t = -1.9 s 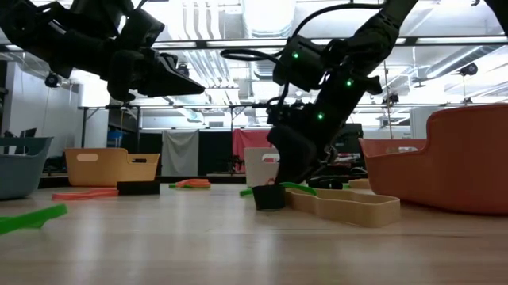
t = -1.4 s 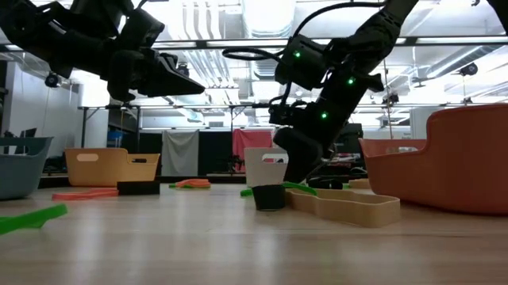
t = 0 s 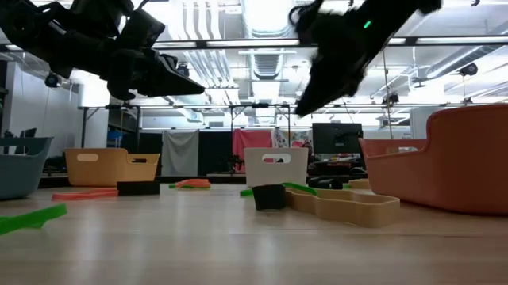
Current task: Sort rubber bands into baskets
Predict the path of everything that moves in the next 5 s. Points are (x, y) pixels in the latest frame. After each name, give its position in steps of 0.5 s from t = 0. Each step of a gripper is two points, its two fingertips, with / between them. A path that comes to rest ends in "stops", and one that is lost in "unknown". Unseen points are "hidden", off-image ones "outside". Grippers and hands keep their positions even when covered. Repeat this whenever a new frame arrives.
robot's left gripper: (202, 90)/(202, 90) (202, 92)/(202, 92) (202, 92)/(202, 92) (202, 92)/(202, 92) (202, 92)/(202, 92) (202, 93)/(202, 93) (201, 95)/(201, 95) (200, 96)/(200, 96) (193, 98)/(193, 98) (151, 131)/(151, 131) (138, 137)/(138, 137)
robot's right gripper: (295, 118)/(295, 118) (268, 176)/(274, 173) (265, 189)/(271, 186) (268, 187)/(268, 187) (273, 167)/(273, 167) (336, 95)/(336, 95) (404, 115)/(404, 115) (376, 103)/(380, 105) (308, 46)/(308, 49) (301, 70)/(299, 71) (299, 74)/(297, 74)

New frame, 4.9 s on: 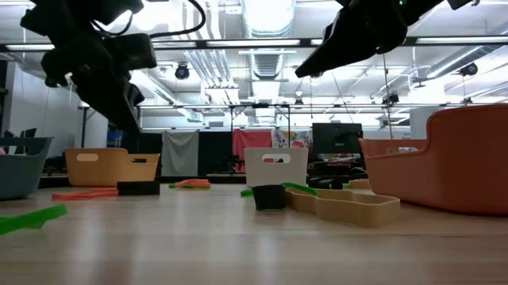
wide black rubber band: (138, 188) (138, 188) (138, 188) (132, 161) (117, 106) hidden hidden hidden hidden hidden hidden
robot's left gripper: (139, 136)/(138, 136) (144, 165)/(141, 167) (138, 191)/(135, 194) (143, 187)/(143, 187) (139, 107)/(139, 107) outside outside outside (39, 96)/(30, 92) (121, 42)/(115, 42) (140, 47)/(132, 47)
robot's right gripper: (298, 74)/(297, 74) (299, 74)/(297, 75) (298, 75)/(297, 76) (300, 77)/(298, 77) (299, 78)/(298, 78) (299, 78)/(298, 78) (299, 78)/(298, 78) (299, 78)/(298, 78) (298, 77)/(297, 78) (289, 66)/(291, 71) (280, 62)/(284, 67)

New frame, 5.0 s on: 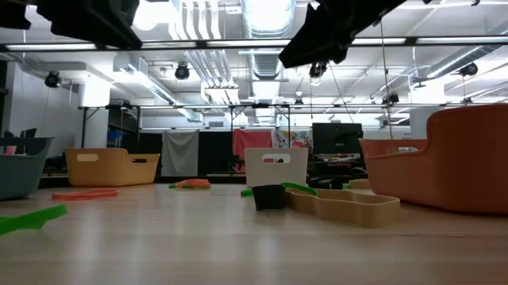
robot's left gripper: (139, 46)/(131, 46) (156, 78)/(153, 79) (159, 80)/(157, 81) (160, 84)/(157, 84) (160, 87)/(158, 88) (163, 91)/(161, 92) stops
robot's right gripper: (280, 61)/(284, 66) (274, 70)/(278, 75) (256, 114)/(257, 112) (260, 166)/(259, 162) (265, 192)/(263, 187) (265, 197)/(264, 194) (264, 180)/(264, 180) (253, 101)/(253, 101) (269, 122)/(269, 122) (268, 126)/(272, 125) (261, 117)/(265, 118)

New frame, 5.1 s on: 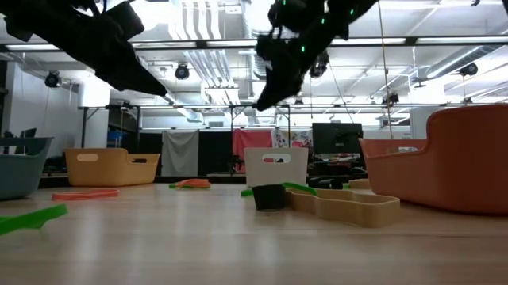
long red rubber band: (86, 194) (86, 194) (86, 194) (86, 194) (86, 194) (86, 194) (88, 194) (147, 119) (185, 63) (209, 45) (221, 50)
robot's left gripper: (164, 93)/(163, 91) (162, 100)/(161, 98) (102, 144)/(101, 142) (101, 171)/(100, 172) (111, 185)/(110, 189) (109, 195)/(106, 201) (112, 195)/(112, 195) (173, 105)/(173, 105) (198, 39)/(198, 39) (217, 20)/(217, 20) (227, 26)/(227, 26)
robot's right gripper: (258, 108)/(260, 109) (278, 72)/(275, 78) (302, 76)/(296, 83) (298, 78)/(293, 83) (299, 77)/(293, 84) (295, 75)/(289, 82) (295, 75)/(289, 82) (285, 82)/(280, 87) (238, 60)/(240, 66) (213, 40)/(222, 50) (203, 53)/(211, 59)

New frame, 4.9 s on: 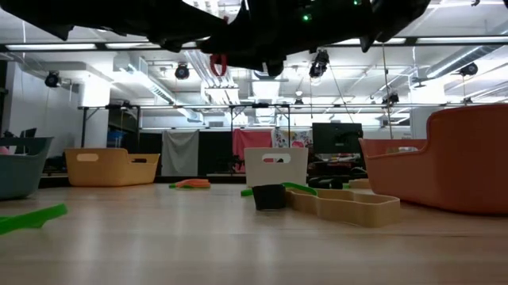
long red rubber band: (220, 48) (228, 61) (282, 87) (340, 90) hidden hidden hidden hidden hidden hidden hidden
robot's left gripper: (225, 27)/(225, 27) (224, 38)/(224, 36) (216, 58)/(214, 57) (212, 67)/(212, 68) (212, 68)/(212, 69) (202, 90)/(202, 90) (123, 121)/(110, 112) (102, 113)/(87, 99) (90, 118)/(74, 103) (84, 111)/(65, 94) (94, 114)/(74, 102)
robot's right gripper: (202, 49)/(211, 58) (215, 73)/(215, 73) (279, 106)/(279, 106) (377, 108)/(377, 108) (389, 101)/(389, 102) (315, 88)/(315, 89) (279, 99)/(279, 96) (277, 98)/(278, 96) (276, 98)/(277, 97) (265, 80)/(266, 81) (264, 79)/(266, 82)

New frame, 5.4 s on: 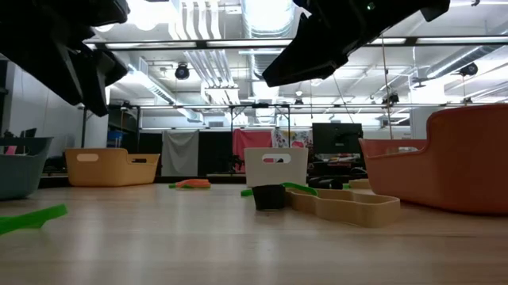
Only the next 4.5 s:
robot's left gripper: (102, 113)/(81, 104) (109, 113)/(88, 106) (127, 111)/(110, 109) (163, 81)/(150, 82) (172, 65)/(160, 69) (168, 44)/(159, 47) (169, 62)/(162, 66) stops
robot's right gripper: (263, 78)/(267, 83) (264, 76)/(268, 82) (264, 76)/(268, 82) (242, 32)/(250, 44) (276, 61)/(288, 70) (320, 103)/(331, 106) (323, 110)/(328, 111) (304, 64)/(304, 64) (294, 52)/(294, 52) (339, 98)/(339, 98)

